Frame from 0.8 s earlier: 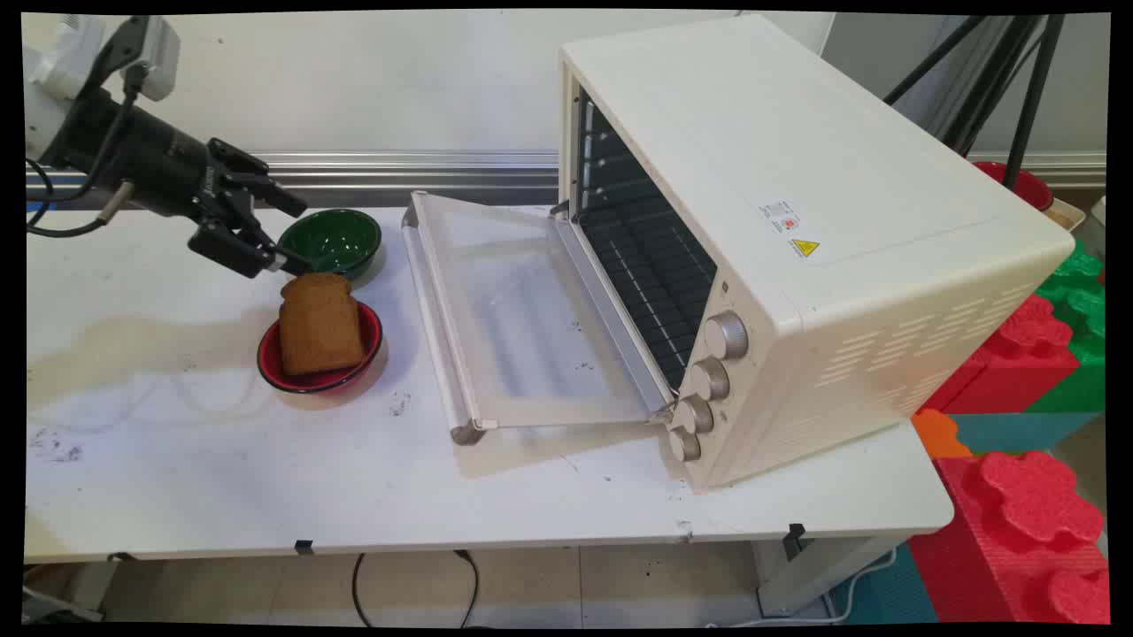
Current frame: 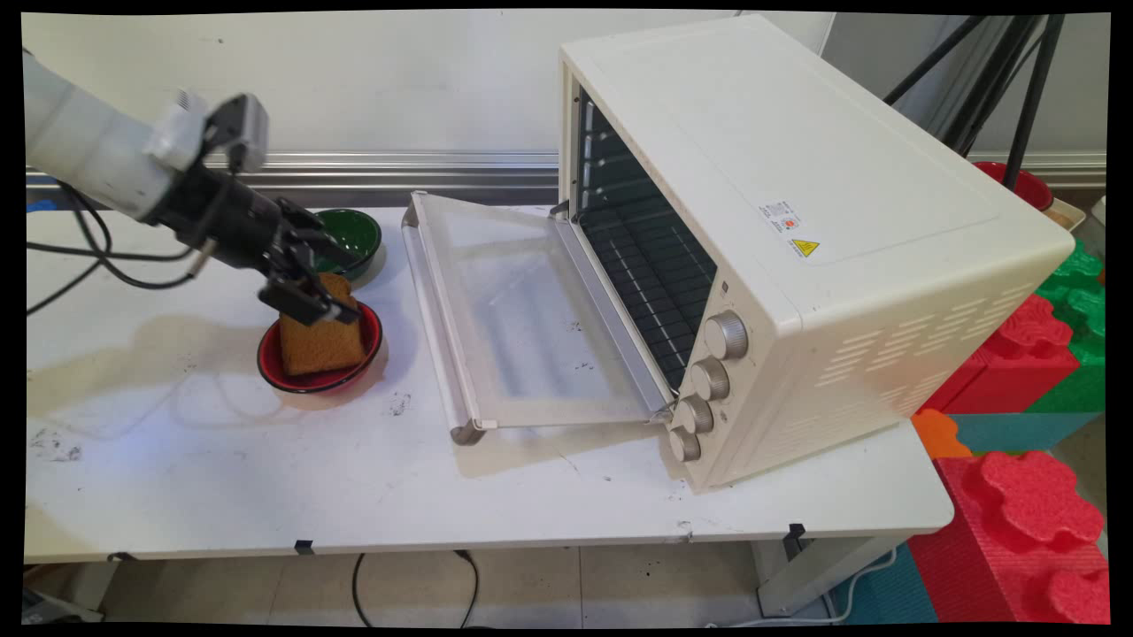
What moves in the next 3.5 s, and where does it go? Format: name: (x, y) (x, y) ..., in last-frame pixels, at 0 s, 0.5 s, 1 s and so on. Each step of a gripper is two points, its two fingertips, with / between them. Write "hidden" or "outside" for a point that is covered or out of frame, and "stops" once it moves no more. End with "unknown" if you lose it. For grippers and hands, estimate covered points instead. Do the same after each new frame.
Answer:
glass oven door with white handle: (522, 311) (522, 311) (522, 311) (524, 311) (528, 308) (535, 292) (550, 276) (559, 267)
black robot gripper: (354, 318)/(351, 258) (386, 327)/(386, 291) (416, 334)/(417, 319) (428, 333)/(426, 321) (444, 326)/(442, 315) (460, 297)/(459, 288) (479, 262)/(477, 253) (492, 241)/(490, 232)

